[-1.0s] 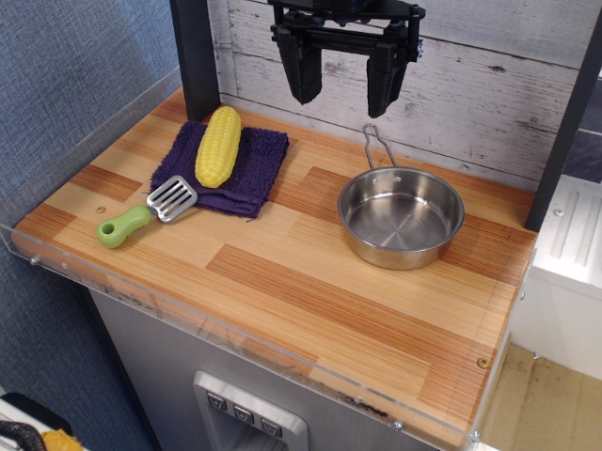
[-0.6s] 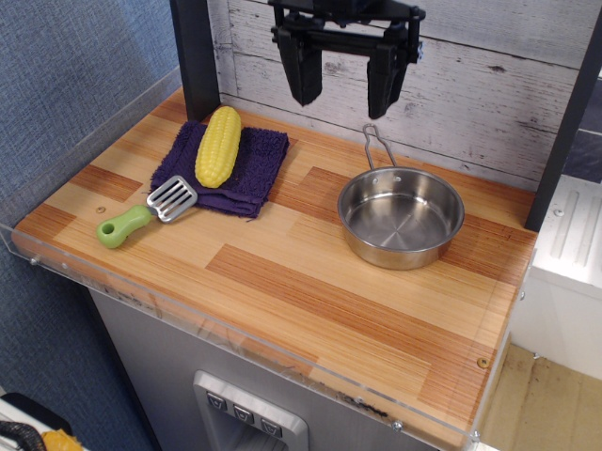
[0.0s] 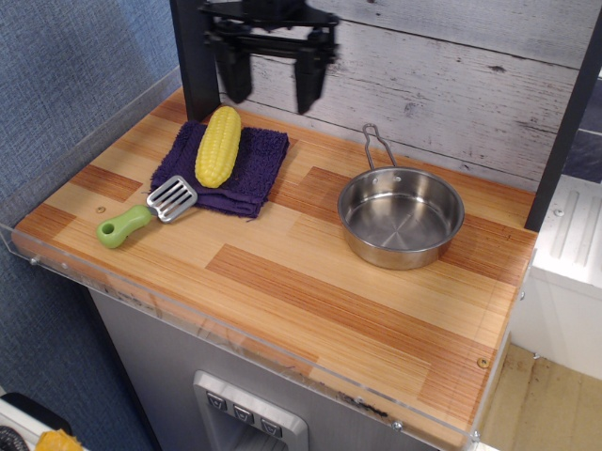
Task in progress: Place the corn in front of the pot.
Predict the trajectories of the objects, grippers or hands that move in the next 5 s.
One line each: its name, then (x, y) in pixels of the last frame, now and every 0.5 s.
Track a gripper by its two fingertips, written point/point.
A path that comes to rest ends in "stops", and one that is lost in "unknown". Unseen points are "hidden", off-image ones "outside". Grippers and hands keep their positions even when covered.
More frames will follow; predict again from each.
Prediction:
yellow toy corn: (218, 148) (218, 148) (218, 148) (215, 149) (205, 148) (204, 143) (216, 117) (243, 141) (280, 199) (327, 272) (360, 302)
black robot gripper: (238, 101)/(303, 113) (193, 103)/(252, 118) (177, 123)/(234, 133) (163, 145)/(218, 150) (167, 155)/(221, 162) (179, 164)/(221, 170) (189, 136)/(237, 143) (213, 159)/(265, 169) (246, 215)/(301, 231) (293, 286)/(351, 312) (324, 317)/(384, 344)

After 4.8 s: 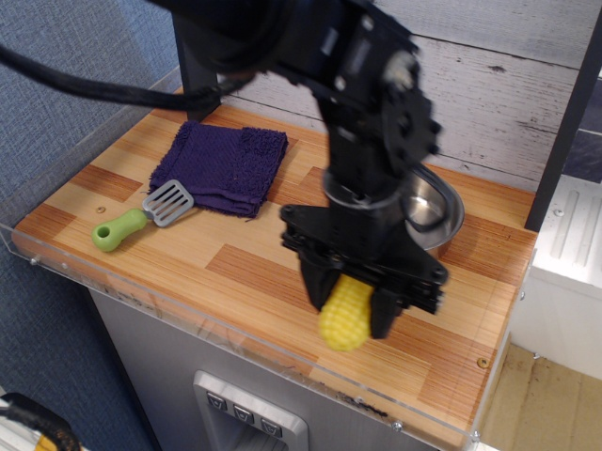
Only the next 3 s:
yellow toy corn: (355, 294) (367, 313) (373, 325) (368, 323) stops
black robot gripper: (319, 308)/(379, 336) (332, 329)/(391, 355) (339, 345)/(397, 367) (325, 342)/(395, 369) (323, 312)/(404, 340) (319, 191)/(405, 213) (293, 120)/(380, 133)

